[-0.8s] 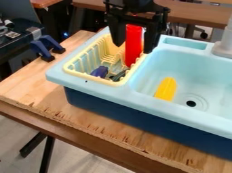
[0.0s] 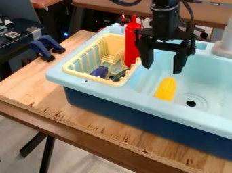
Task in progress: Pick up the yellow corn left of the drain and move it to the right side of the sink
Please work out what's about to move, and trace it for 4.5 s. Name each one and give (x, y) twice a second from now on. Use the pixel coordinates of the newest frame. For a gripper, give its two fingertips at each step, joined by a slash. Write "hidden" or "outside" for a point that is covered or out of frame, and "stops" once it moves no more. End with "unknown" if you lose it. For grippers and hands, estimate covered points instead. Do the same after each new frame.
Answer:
yellow corn: (165, 91) (165, 91) (165, 91) (165, 86) (166, 76) (177, 60) (217, 54) (231, 88) (231, 89) (231, 100)
robot gripper: (148, 68)/(177, 74) (147, 76)/(175, 82) (146, 84)/(174, 90) (147, 84)/(173, 91) (150, 79)/(173, 87) (162, 68)/(184, 76) (201, 64)/(223, 69) (220, 92)/(231, 100) (224, 92)/(231, 100) (224, 94)/(231, 102)

